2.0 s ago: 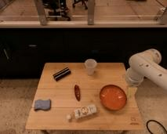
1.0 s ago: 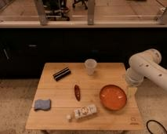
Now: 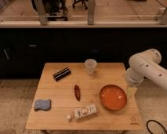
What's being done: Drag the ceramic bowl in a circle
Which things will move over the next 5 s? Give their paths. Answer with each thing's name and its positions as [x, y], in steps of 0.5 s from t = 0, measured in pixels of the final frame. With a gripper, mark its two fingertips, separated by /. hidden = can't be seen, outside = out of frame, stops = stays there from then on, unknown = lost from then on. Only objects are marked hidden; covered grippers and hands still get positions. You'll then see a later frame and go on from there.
robot's right gripper: [129, 96]/[124, 77] [127, 98]/[121, 79] [126, 98]/[119, 80] [126, 99]/[117, 82] [125, 99]/[116, 83] [124, 100]/[115, 84] [125, 100]/[114, 85] [124, 99]/[114, 85] [119, 99]/[108, 85] [120, 98]/[110, 84] [120, 97]/[110, 83]

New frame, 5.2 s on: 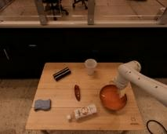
orange ceramic bowl: [113, 97] [113, 97] [113, 97] [113, 97] [114, 97] [114, 97] [115, 97] [115, 97] [119, 97] [124, 98] [125, 98]
robot's right gripper: [120, 96]/[110, 83] [121, 96]/[111, 83] [122, 96]/[111, 82] [122, 96]/[111, 83] [122, 96]/[111, 83] [122, 96]/[111, 83] [123, 95]/[111, 83] [122, 94]/[111, 83] [120, 93]/[113, 85] [115, 89]/[114, 87] [115, 91]/[114, 90]

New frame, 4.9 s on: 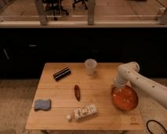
orange ceramic bowl: [125, 98] [124, 99] [121, 99] [119, 99] stops
robot's right gripper: [114, 90]/[113, 89] [113, 92]/[111, 91] [109, 92]/[108, 91] [107, 93]/[105, 92] [105, 93]/[104, 92] [105, 93]/[104, 92] [105, 93]/[104, 92] [105, 93]/[104, 92] [105, 93]/[104, 92] stops

